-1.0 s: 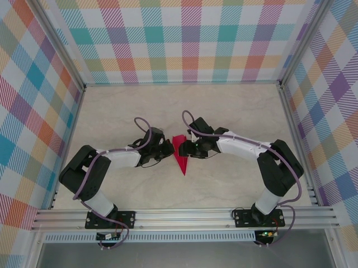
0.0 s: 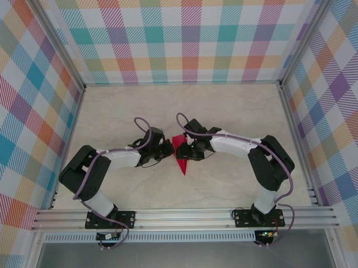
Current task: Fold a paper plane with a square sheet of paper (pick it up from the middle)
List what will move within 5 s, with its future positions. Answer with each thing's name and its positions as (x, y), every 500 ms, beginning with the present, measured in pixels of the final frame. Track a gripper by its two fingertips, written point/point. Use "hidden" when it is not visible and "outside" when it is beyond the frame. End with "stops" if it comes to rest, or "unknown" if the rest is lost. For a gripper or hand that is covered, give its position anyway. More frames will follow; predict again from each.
red paper plane: (181, 151) (181, 151) (181, 151) (181, 150) (182, 150) (183, 150) (183, 147) (179, 132) (181, 130) stops
robot's left gripper: (173, 149)/(173, 149) (173, 149)/(173, 149) (173, 149)/(173, 149) (167, 148)/(170, 146) (144, 154)/(155, 147) (135, 158)/(151, 149) (134, 158)/(151, 149) (131, 158)/(149, 149) (130, 158)/(148, 149) (123, 145)/(142, 136) (99, 137)/(119, 129)
robot's right gripper: (178, 158)/(187, 159) (178, 161)/(186, 162) (178, 159)/(185, 160) (182, 158)/(184, 158) (183, 158)/(186, 158) (185, 157)/(186, 157) (185, 157)/(186, 157) (180, 135)/(181, 135) (182, 136)/(184, 136) (176, 119)/(194, 118) (238, 123)/(258, 127)

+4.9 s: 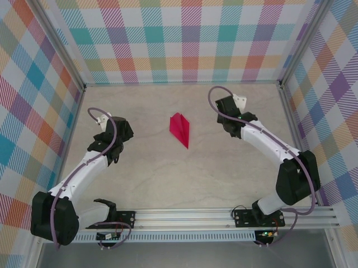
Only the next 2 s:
robot's left gripper: (103, 135)/(123, 127) (104, 145)/(124, 140) (110, 135)/(129, 132) (113, 135)/(132, 132) (115, 133)/(133, 132)
robot's right gripper: (226, 114)/(247, 118) (246, 134)/(266, 138) (241, 129)/(261, 131) (242, 128)/(261, 130) (238, 128)/(257, 129)

